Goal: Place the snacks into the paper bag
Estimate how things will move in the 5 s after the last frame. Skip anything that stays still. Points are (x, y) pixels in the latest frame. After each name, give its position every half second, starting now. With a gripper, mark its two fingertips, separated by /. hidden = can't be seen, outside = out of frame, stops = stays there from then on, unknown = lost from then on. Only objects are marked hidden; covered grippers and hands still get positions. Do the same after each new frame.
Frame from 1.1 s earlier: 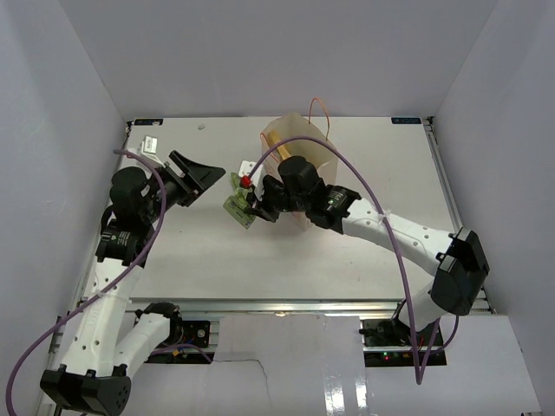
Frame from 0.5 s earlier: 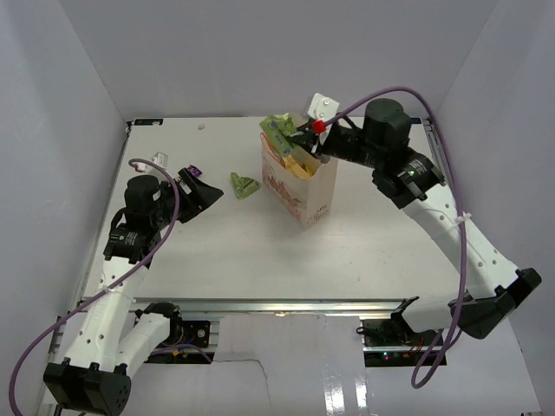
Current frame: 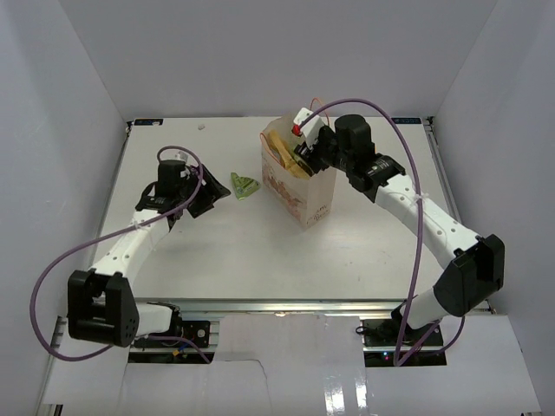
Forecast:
small green snack packet: (244, 185) (244, 185) (243, 190) (239, 203) (239, 231) (243, 247) (238, 243) (253, 197) (300, 123) (307, 161) (306, 161)
robot's left gripper: (213, 205)/(229, 192) (224, 190)/(240, 179) (233, 179)/(244, 173) (233, 190)/(233, 190) (240, 228)/(240, 228) (241, 229)/(241, 229) (238, 229)/(242, 224) (193, 192)/(216, 180) (183, 209)/(207, 195) (168, 217)/(185, 196) (172, 204)/(182, 182)
robot's right gripper: (300, 154)/(311, 140) (327, 168)/(344, 142) (333, 207)/(347, 185) (328, 228)/(332, 204) (295, 259)/(295, 238) (242, 262)/(251, 244) (242, 249)/(243, 248) (262, 205)/(262, 204) (303, 137)/(303, 136) (305, 156)/(318, 134) (327, 206)/(337, 185)

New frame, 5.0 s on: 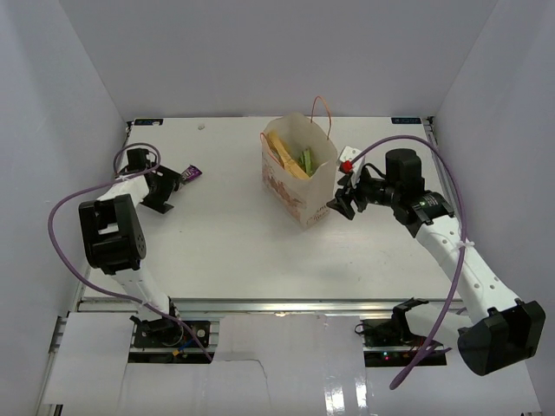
purple candy packet: (183, 178) (184, 177) (188, 177) (230, 218) (251, 249) (258, 253) (259, 238) (266, 183) (289, 133) (299, 154) (303, 160)
robot's left gripper: (172, 205)/(182, 183) (177, 191)/(181, 175) (181, 182)/(183, 177) (231, 225)/(233, 223) (249, 251)/(251, 250) (249, 252)/(252, 251) (245, 240)/(253, 238) (211, 212)/(230, 208) (210, 220)/(230, 215) (209, 220)/(229, 215) (202, 216)/(225, 209)
robot's right gripper: (326, 203)/(337, 183) (327, 215)/(336, 195) (329, 245)/(328, 220) (305, 268)/(297, 244) (257, 264)/(260, 242) (255, 259)/(258, 249) (260, 248)/(260, 245) (265, 217)/(265, 215) (303, 112)/(305, 110) (300, 146)/(321, 122) (360, 164)/(390, 153)

